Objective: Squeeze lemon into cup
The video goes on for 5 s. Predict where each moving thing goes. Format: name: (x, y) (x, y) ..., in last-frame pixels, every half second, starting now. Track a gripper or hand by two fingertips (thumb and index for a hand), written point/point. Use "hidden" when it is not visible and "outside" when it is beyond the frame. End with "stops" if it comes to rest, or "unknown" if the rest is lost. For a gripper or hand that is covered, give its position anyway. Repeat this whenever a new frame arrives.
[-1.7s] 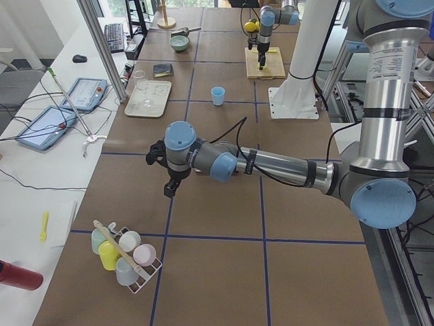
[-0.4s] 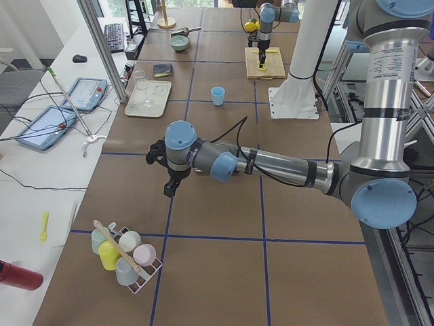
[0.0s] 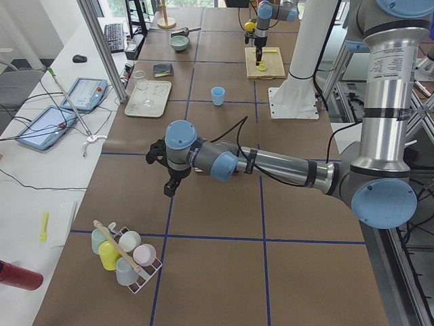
yellow lemon slice: (262, 63) (255, 65) (246, 68) (236, 72) (228, 76) (224, 82) (220, 88) hidden hidden hidden hidden
robot's left gripper: (172, 193)/(185, 175) (172, 194)/(185, 175) (173, 194)/(185, 176) (173, 196)/(185, 177) (173, 195)/(185, 176) (173, 194)/(185, 176) (173, 194)/(185, 175) (174, 195)/(186, 176) (175, 196)/(187, 177) (183, 184)/(189, 165) (199, 177)/(201, 160)
robot's right gripper: (255, 67)/(254, 63) (250, 69)/(249, 66) (237, 73)/(238, 70) (222, 82)/(223, 78) (215, 90)/(217, 86) (214, 93)/(216, 89) (214, 94)/(216, 90) (214, 94)/(217, 89) (214, 95)/(217, 88) (215, 91)/(219, 83) (218, 73)/(221, 66)

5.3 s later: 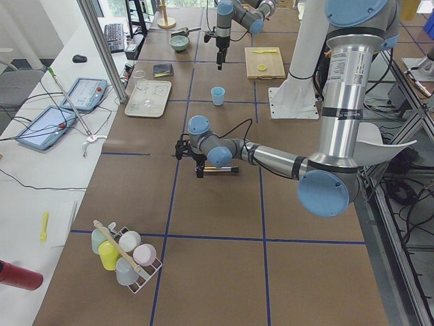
steel muddler with black tip: (217, 170) (217, 167) (217, 165) (215, 135) (211, 95) (210, 74) (211, 75) (212, 76) stops
human hand: outside outside outside outside outside (348, 105)/(344, 102) (352, 103)/(348, 99) (356, 100)/(352, 96) (356, 101)/(353, 97) (355, 104)/(353, 100) (354, 105)/(352, 101)
robot's left gripper: (201, 178)/(203, 162) (203, 179)/(204, 167) (203, 167)/(204, 163) (201, 129)/(203, 125) (204, 86)/(207, 82) (199, 63)/(203, 60) (203, 64)/(206, 61) (205, 68)/(208, 65) (206, 66)/(208, 63) (206, 72)/(208, 69) (208, 76)/(210, 74)
robot's right gripper: (218, 71)/(222, 64) (219, 71)/(222, 64) (219, 71)/(222, 64) (219, 68)/(222, 62) (217, 64)/(221, 57) (214, 59)/(217, 52) (210, 55)/(214, 49) stops

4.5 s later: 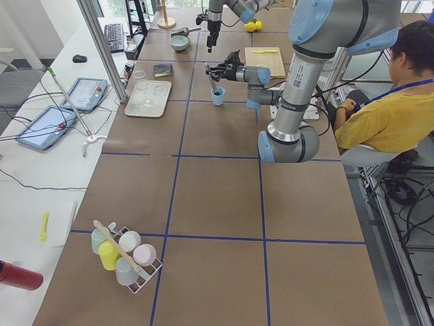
steel muddler with black tip: (213, 81) (214, 79) (215, 76) (216, 73) (204, 89) (190, 107) (189, 127) (196, 149) (203, 171) (208, 177) (213, 177)
human hand: (355, 105)/(353, 100) (354, 105)/(352, 101) (354, 106)/(352, 102) (354, 107)/(351, 103) outside outside outside outside (337, 105)/(334, 101) outside outside
robot's left gripper: (206, 73)/(208, 70) (208, 77)/(210, 74) (210, 73)/(212, 70) (205, 55)/(208, 52) (193, 56)/(196, 52) (179, 91)/(182, 87) (173, 125)/(176, 121) (188, 162)/(190, 156) (188, 180)/(189, 174) (185, 181)/(186, 176) (198, 179)/(200, 175)

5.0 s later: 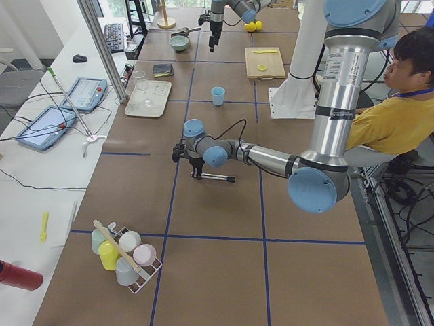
robot's left gripper: (198, 179)/(199, 175) (200, 181)/(201, 176) (200, 181)/(201, 176) (198, 182)/(201, 171) (192, 177)/(196, 161) (183, 179)/(190, 161) (178, 197)/(189, 178) (180, 212)/(191, 192) (182, 215)/(191, 194) (190, 221)/(198, 199) (190, 219)/(198, 197)
robot's right gripper: (210, 54)/(215, 47) (210, 54)/(215, 47) (210, 54)/(215, 47) (210, 54)/(215, 47) (211, 51)/(215, 45) (210, 40)/(212, 33) (212, 26)/(212, 18) (213, 17)/(213, 11) stops

